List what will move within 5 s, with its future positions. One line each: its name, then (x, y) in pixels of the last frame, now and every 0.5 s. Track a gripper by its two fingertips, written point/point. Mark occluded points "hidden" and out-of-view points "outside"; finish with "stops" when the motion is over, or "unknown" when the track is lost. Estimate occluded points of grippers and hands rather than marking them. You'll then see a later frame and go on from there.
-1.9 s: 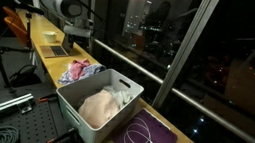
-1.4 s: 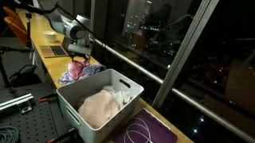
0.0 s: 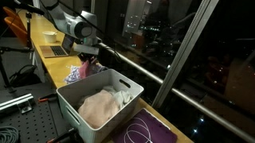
pink cloth: (87, 68) (97, 46) (112, 17) (120, 10) (123, 19) (121, 33) (112, 48) (103, 88) (100, 87) stops
purple and white patterned garment: (84, 74) (90, 64) (108, 47) (117, 46) (118, 55) (115, 68) (108, 78) (101, 102) stops
gripper: (89, 67)/(87, 66) (97, 47)/(95, 46) (114, 16)/(112, 16) outside (136, 2)/(132, 2) (124, 33)/(121, 33) (115, 48)/(112, 48) (116, 54)/(105, 52) (114, 46)/(97, 44) (104, 45)/(89, 44) (100, 55)/(88, 55)

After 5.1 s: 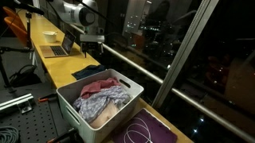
dark navy garment: (89, 73) (89, 73) (88, 73) (88, 73) (88, 73) (89, 70) (92, 62) (110, 48) (114, 57) (117, 69) (112, 92)
gripper: (99, 57)/(87, 57) (91, 68)/(79, 67) (86, 73)/(75, 73) (85, 76)/(75, 76) (83, 74)/(79, 73) (82, 66)/(80, 66) (93, 46)/(91, 46) (109, 20)/(107, 21) (129, 1)/(126, 2) (123, 33)/(120, 33) (117, 50)/(107, 50)

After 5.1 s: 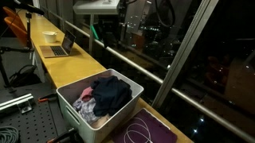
gripper: (118, 49)/(107, 48) (120, 30)/(103, 31) (115, 44)/(101, 46) (119, 58)/(107, 59) (115, 69)/(104, 70) (114, 74)/(104, 76) (114, 79)/(104, 80) (113, 80)/(105, 81) (107, 77)/(106, 77) (103, 70)/(103, 70) (103, 67)/(97, 68)

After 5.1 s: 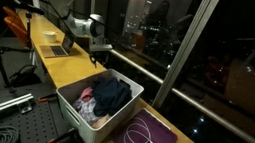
brown plush toy: hidden hidden hidden hidden hidden (105, 70) (111, 53) (118, 56) (119, 68) (119, 75) (118, 82)
gripper: (103, 67)/(96, 68) (103, 67)/(92, 68) (107, 72)/(96, 73) (108, 78)/(100, 79) (103, 78)/(101, 78) (100, 63)/(98, 63) (107, 42)/(105, 42) (116, 44)/(113, 44) (114, 58)/(108, 58) (117, 52)/(102, 53) (117, 50)/(101, 52)

